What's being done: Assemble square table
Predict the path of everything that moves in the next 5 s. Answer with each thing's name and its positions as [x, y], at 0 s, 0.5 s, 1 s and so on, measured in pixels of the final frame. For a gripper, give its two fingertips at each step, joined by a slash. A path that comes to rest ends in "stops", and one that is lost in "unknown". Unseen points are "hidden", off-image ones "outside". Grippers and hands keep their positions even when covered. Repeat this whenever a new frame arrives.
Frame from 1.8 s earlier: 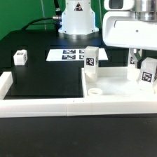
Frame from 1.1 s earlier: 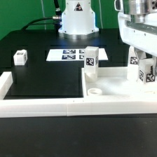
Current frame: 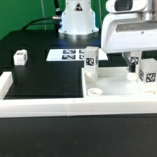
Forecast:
gripper: [136, 72]/outside [140, 72]/outside [141, 71]/[155, 73] [141, 70]/[147, 73] [136, 70]/outside [130, 72]/outside [136, 72]/outside [142, 71]/[156, 72] [148, 69]/[156, 72] [152, 69]/[154, 73] [143, 71]/outside

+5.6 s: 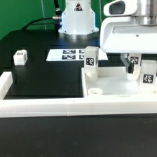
white table leg: [148, 77] [148, 77] [147, 77] [147, 77] [145, 77] [143, 77] stops
white square tabletop: [119, 83] [120, 84] [119, 84] [119, 83] [117, 83] stops
gripper: [134, 73]/outside [143, 73]/outside [144, 72]/[154, 75] [148, 72]/[150, 77] [146, 72]/[144, 77] [147, 59]/[147, 68] [144, 46]/[146, 54] [132, 39]/[137, 45] [113, 29]/[128, 29] [91, 36]/[113, 34] [56, 38]/[82, 36]

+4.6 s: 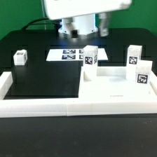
white table leg: [21, 57] [21, 57] [21, 57] [21, 57] [21, 57] [21, 57] [21, 57] [21, 57] [21, 57] [24, 54] [28, 49]
gripper: [80, 38]/[103, 36] [55, 39]/[82, 36] [42, 42]/[69, 40] [2, 49]/[26, 48] [9, 58]/[33, 55] [7, 61]/[28, 58] [8, 58]/[29, 55] [9, 58]/[29, 56] [14, 58]/[33, 56] [19, 58]/[27, 57] [19, 57]/[27, 56]

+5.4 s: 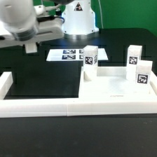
white table leg: [31, 45] [37, 40] [44, 29] [58, 27] [75, 27] [55, 29] [80, 47] [107, 50] [88, 55] [92, 64] [94, 70]
gripper: [27, 46]/[36, 45] [28, 46]/[37, 44] [38, 27]/[50, 26] [40, 32]/[52, 32] [71, 24]/[85, 24] [56, 25]/[71, 27] [69, 45]/[83, 45] [99, 50]/[114, 49] [81, 55]/[95, 55] [86, 68]/[99, 67] [86, 71]/[99, 70]

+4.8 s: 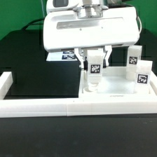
white table leg: [95, 69] [93, 72] [92, 74] [91, 75] [91, 75] [91, 75] [91, 75] [91, 75] [91, 75] [91, 75] [93, 75]
gripper: [87, 70]/[100, 69] [84, 72]/[97, 71] [84, 76]/[97, 75] [76, 77]/[105, 75] [76, 77]/[106, 75] [78, 72]/[109, 67] [75, 73]/[105, 66] [73, 75]/[103, 68] [76, 73]/[108, 68] [85, 72]/[99, 70] [83, 71]/[96, 72]

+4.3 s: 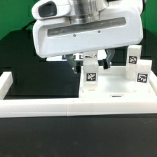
white table leg: [143, 76] [145, 76] [147, 77] [148, 77] stops
white table leg: [91, 75] [93, 75] [95, 76] [96, 76] [96, 76] [96, 76] [96, 76] [94, 76] [94, 77] [96, 77] [96, 77]
white square tabletop: [116, 82] [117, 83] [118, 83] stops
gripper: [79, 72]/[105, 69] [84, 72]/[98, 71] [88, 69]/[97, 72] [89, 68]/[94, 73] [86, 69]/[110, 74] [82, 72]/[113, 72] [90, 73]/[104, 72] [88, 73]/[100, 74] [91, 72]/[95, 75] [88, 72]/[103, 78] [86, 74]/[113, 76]

